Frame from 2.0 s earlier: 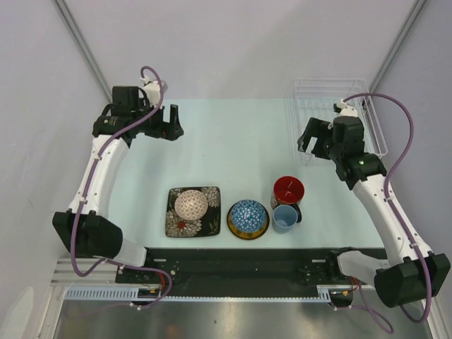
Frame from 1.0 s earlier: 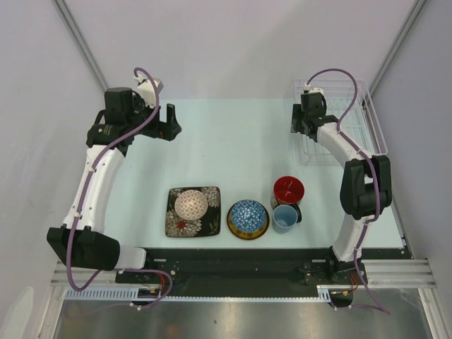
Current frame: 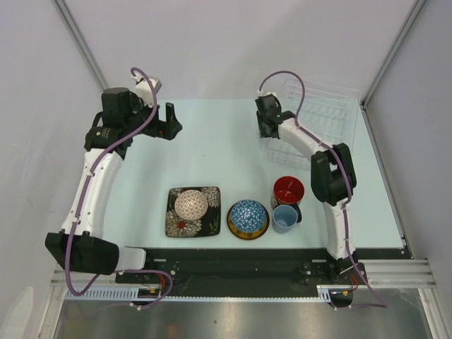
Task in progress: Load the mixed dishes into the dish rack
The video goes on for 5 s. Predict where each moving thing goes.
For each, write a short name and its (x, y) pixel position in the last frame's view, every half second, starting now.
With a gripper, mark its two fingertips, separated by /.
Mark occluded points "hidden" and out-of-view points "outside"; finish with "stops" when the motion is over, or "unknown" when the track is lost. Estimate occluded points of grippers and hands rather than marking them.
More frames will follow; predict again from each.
clear wire dish rack: (311, 124) (286, 128) (284, 128) (286, 128) (288, 127) (284, 128) (280, 129) (265, 134) (253, 139) stops
robot's left gripper: (158, 119)/(181, 126) (159, 125)/(182, 132) (187, 139)/(207, 146) (224, 143)/(243, 146) (228, 146)/(248, 148) (229, 144)/(246, 146) (220, 132)/(239, 133) (207, 127)/(225, 128) (207, 103)/(226, 106) (208, 109)/(225, 118) (199, 132)/(214, 144)
robot's right gripper: (266, 134)/(273, 132) (227, 123)/(242, 121) (256, 91)/(275, 92) (329, 105)/(348, 113) (337, 118)/(351, 124) (334, 124)/(347, 130) (328, 132)/(340, 137) (303, 135)/(316, 138) (300, 139)/(314, 143) (301, 141)/(315, 145) (302, 142)/(316, 147)

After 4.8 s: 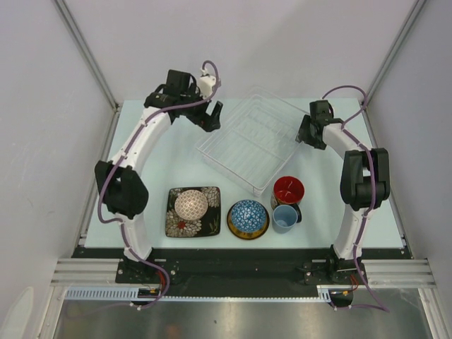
robot's left gripper: (203, 114)/(219, 127) (194, 132)/(209, 145) (200, 118)/(214, 133) (200, 113)/(214, 127) (204, 113)/(219, 127) (203, 114)/(218, 127) (207, 115)/(222, 129) (202, 112)/(217, 126) (194, 110)/(211, 125) (195, 147)/(212, 157) (211, 153)/(227, 153)
robot's right gripper: (301, 142)/(316, 147) (302, 144)/(317, 149) (303, 146)/(319, 152) (295, 145)/(316, 153) (301, 142)/(322, 151) (299, 141)/(315, 154) (304, 139)/(319, 154) (300, 127)/(317, 141) (311, 123)/(328, 137) (316, 121)/(333, 135) (315, 126)/(332, 139)

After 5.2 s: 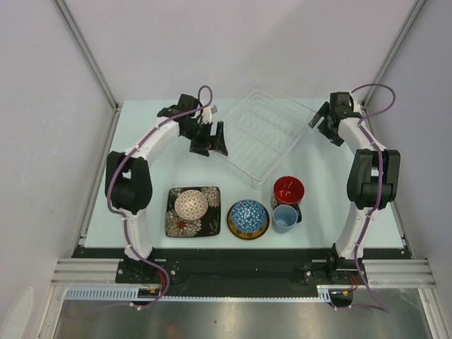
clear wire dish rack: (260, 134) (263, 131) (263, 131) (263, 131) (261, 132) (259, 132) (257, 130) (255, 129) (254, 129) (253, 128) (251, 127)
robot's left gripper: (209, 155)/(227, 154) (206, 142)/(224, 140) (201, 143)/(220, 141) (199, 143)/(218, 142) (194, 138)/(213, 137) (187, 128)/(206, 128) (186, 117)/(205, 118) (176, 105)/(197, 105) (179, 116)/(198, 112) (193, 150)/(211, 146) (194, 138)/(213, 136)
robot's right gripper: (315, 128)/(332, 141) (319, 131)/(337, 143) (314, 101)/(333, 114) (307, 121)/(324, 134) (312, 129)/(329, 142) (311, 133)/(330, 145) (309, 137)/(328, 149) (289, 144)/(310, 152) (307, 112)/(329, 119) (298, 124)/(313, 128) (298, 138)/(298, 138)

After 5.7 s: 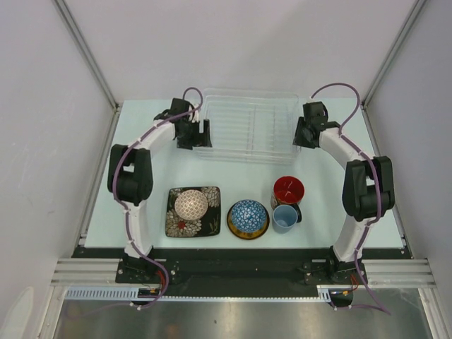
blue patterned bowl: (248, 215) (248, 215) (248, 215) (248, 215) (248, 215) (248, 216) (246, 217) (244, 218) (242, 219) (239, 172) (260, 122)
robot's left gripper: (193, 148)/(211, 147) (186, 157)/(205, 158) (179, 119)/(201, 121) (161, 122)/(166, 124) (155, 170)/(175, 181) (156, 170)/(175, 181) (157, 168)/(176, 179) (158, 166)/(176, 177) (158, 163)/(177, 174) (158, 161)/(177, 172) (157, 153)/(175, 160)
robot's right gripper: (297, 143)/(304, 144) (294, 140)/(310, 144) (295, 129)/(318, 135) (290, 142)/(296, 142) (247, 185)/(267, 177) (245, 204)/(260, 197) (248, 210)/(263, 203) (254, 220)/(264, 214) (256, 216)/(258, 215) (255, 191)/(255, 191) (287, 109)/(287, 109)

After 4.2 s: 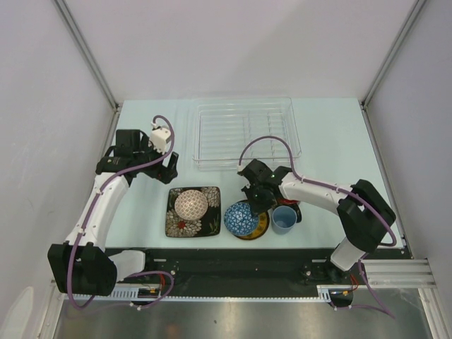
blue patterned bowl: (241, 219) (238, 136) (281, 116) (289, 107) (287, 114) (283, 121) (281, 126) stops
robot's left gripper: (158, 162)/(177, 174) (160, 158)/(179, 167) (149, 154)/(167, 158) (148, 156)/(166, 160) (148, 157)/(166, 161) (148, 157)/(166, 161) (149, 160)/(167, 163) (151, 161)/(169, 164) (151, 165)/(168, 169) (145, 148)/(164, 151) (147, 156)/(166, 158)
robot's right gripper: (254, 215)/(254, 215) (257, 130)/(257, 130) (291, 108)/(291, 108) (296, 103)/(296, 103) (290, 112)/(290, 112) (289, 116)/(289, 116) (283, 118)/(292, 113) (297, 85)/(316, 84) (231, 106)/(265, 101) (252, 59)/(286, 60) (222, 190)/(244, 181)

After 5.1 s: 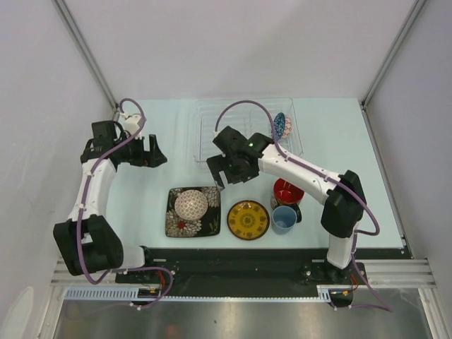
beige lattice-patterned bowl: (191, 205) (191, 205) (191, 205) (192, 208) (199, 192) hidden (278, 141) (282, 145) (280, 149) stops
robot's right gripper: (220, 190)/(243, 181) (204, 203)/(224, 191) (199, 208)/(217, 197) (204, 208)/(207, 206) (211, 195)/(212, 195) (281, 110)/(282, 110) (295, 132)/(296, 132) (303, 138)/(304, 138) (296, 145)/(297, 145) (291, 149)/(301, 145) (282, 142)/(301, 138)

